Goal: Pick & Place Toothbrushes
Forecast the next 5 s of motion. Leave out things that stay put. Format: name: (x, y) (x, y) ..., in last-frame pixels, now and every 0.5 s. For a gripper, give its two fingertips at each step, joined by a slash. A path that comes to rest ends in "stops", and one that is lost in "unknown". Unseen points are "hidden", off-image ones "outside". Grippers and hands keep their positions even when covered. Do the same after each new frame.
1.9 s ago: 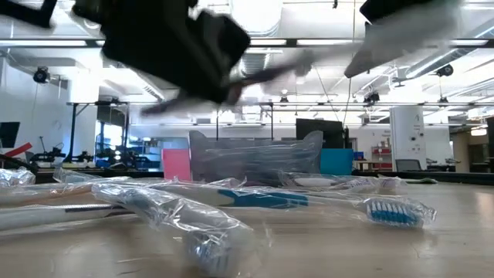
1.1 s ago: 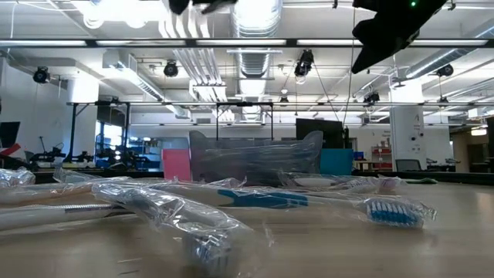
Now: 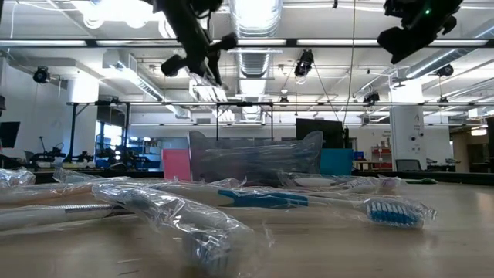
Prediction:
wrapped dark-handled toothbrush: (211, 83) (219, 115) (214, 137) hidden hidden hidden hidden hidden hidden hidden hidden
robot's left gripper: (216, 85)/(218, 84) (220, 121)/(222, 120) (215, 144)/(218, 144) (210, 163)/(213, 163) (208, 169)/(215, 169) (211, 158)/(227, 158) (206, 123)/(221, 122) (207, 63)/(219, 52) (197, 12)/outside (115, 62)/(81, 46) (40, 121)/(0, 111)
robot's right gripper: (392, 63)/(392, 63) (395, 78)/(395, 77) (395, 77)/(395, 77) (394, 78)/(394, 78) (394, 78)/(394, 78) (394, 78)/(394, 78) (393, 79)/(394, 79) (393, 79)/(393, 79) (390, 77)/(390, 77) (386, 89)/(386, 89) (387, 97)/(387, 97)

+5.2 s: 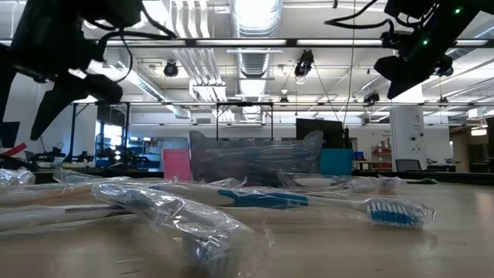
wrapped pale toothbrush: (14, 179) (14, 179) (19, 179) (52, 152) (86, 126) (151, 92) (236, 50) (262, 24) (262, 28) (266, 31) (267, 30)
robot's left gripper: (33, 138)/outside (41, 169)/(4, 168) (46, 178)/(17, 179) (40, 178)/(28, 179) (40, 163)/(40, 163) (121, 107)/(121, 107) (220, 67)/(220, 67) (259, 22)/(259, 22) (256, 38)/(256, 38) (261, 43)/(261, 43) (262, 40)/(262, 40)
robot's right gripper: (388, 98)/(388, 98) (387, 98)/(387, 98) (386, 97)/(386, 97) (386, 97)/(386, 97) (386, 97)/(386, 97) (386, 101)/(386, 101) (347, 96)/(347, 96) (335, 45)/(335, 45) (310, 26)/(307, 32) (276, 17)/(274, 27) (266, 14)/(267, 22)

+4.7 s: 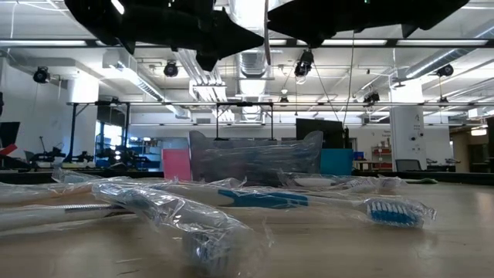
wrapped pale toothbrush: (267, 31) (267, 29) (269, 28) (272, 30) (271, 34) (268, 36) (284, 42) (296, 71) (307, 101) (319, 130) hidden
robot's left gripper: (262, 41)/(262, 41) (262, 40)/(262, 40) (264, 33)/(264, 33) (268, 36)/(268, 36) (267, 43)/(268, 41) (265, 43)/(269, 38) (257, 47)/(262, 47) (255, 53)/(260, 54) (252, 68)/(257, 69) (247, 86)/(249, 89) (247, 87)/(249, 89)
robot's right gripper: (268, 16)/(267, 25) (266, 18)/(268, 24) (266, 20)/(267, 24) (266, 18)/(267, 19) (266, 21)/(266, 21) (268, 30)/(268, 30) (287, 38)/(287, 38) (295, 63)/(295, 63) (302, 92)/(302, 92) (316, 126)/(316, 126) (320, 150)/(320, 150)

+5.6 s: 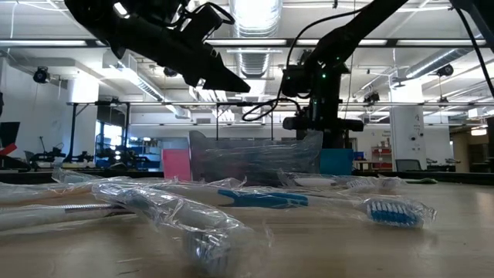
wrapped purple toothbrush: (320, 188) (320, 188) (320, 188) (320, 188) (320, 188) (320, 188) (320, 188) (320, 188) (318, 187) (315, 187) (303, 138)
robot's left gripper: (247, 87)/(249, 89) (247, 87)/(249, 89) (247, 87)/(249, 90) (253, 77)/(252, 79) (248, 81)/(243, 80) (260, 109)/(254, 110) (276, 150)/(274, 152) (262, 174)/(264, 177) (258, 193)/(260, 198) (264, 189)/(264, 190) (272, 137)/(272, 137)
robot's right gripper: (319, 161)/(319, 161) (315, 160)/(319, 160) (312, 131)/(321, 132) (314, 66)/(322, 72) (320, 23)/(326, 35) (314, 25)/(321, 37) (319, 16)/(321, 29) (323, 17)/(324, 27) stops

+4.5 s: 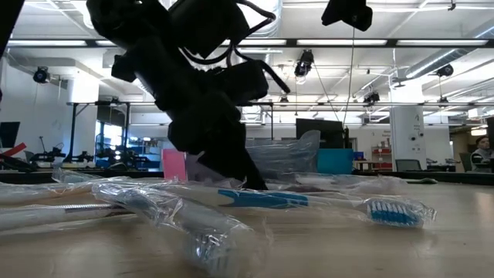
wrapped purple toothbrush: (315, 187) (303, 138) (259, 22) (241, 63) (223, 104) (208, 137) hidden hidden hidden hidden hidden
robot's left gripper: (264, 189)/(264, 190) (272, 137)/(272, 137) (241, 29)/(242, 29) (201, 62)/(203, 61) (203, 101)/(205, 101) (204, 138)/(206, 138) (203, 161)/(206, 160) (200, 159)/(208, 158) (202, 147)/(215, 145) (211, 97)/(222, 92) (222, 25)/(226, 14)

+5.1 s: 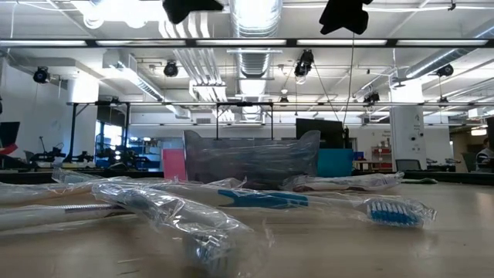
wrapped orange and white toothbrush: (58, 188) (58, 188) (58, 188) (58, 188) (59, 185) (62, 178) (65, 171) (113, 126) (172, 70) (228, 27) (265, 28)
robot's left gripper: (222, 9)/outside (160, 8)/outside (97, 69)/(78, 59) (73, 127)/(55, 127) (66, 169)/(49, 172) (59, 194)/(43, 199) (71, 183)/(69, 183) (122, 119)/(121, 119) (200, 65)/(200, 66) (226, 23)/(226, 24) (264, 45)/(263, 46)
robot's right gripper: (321, 23)/(322, 32) (322, 25)/(323, 32) (323, 27)/(323, 30) (323, 26)/(323, 31) (322, 25)/(323, 32) (322, 24)/(323, 32) (322, 24)/(323, 33) (324, 27)/(325, 31) (339, 3)/(339, 6) (356, 4)/(355, 7) outside/(331, 8)

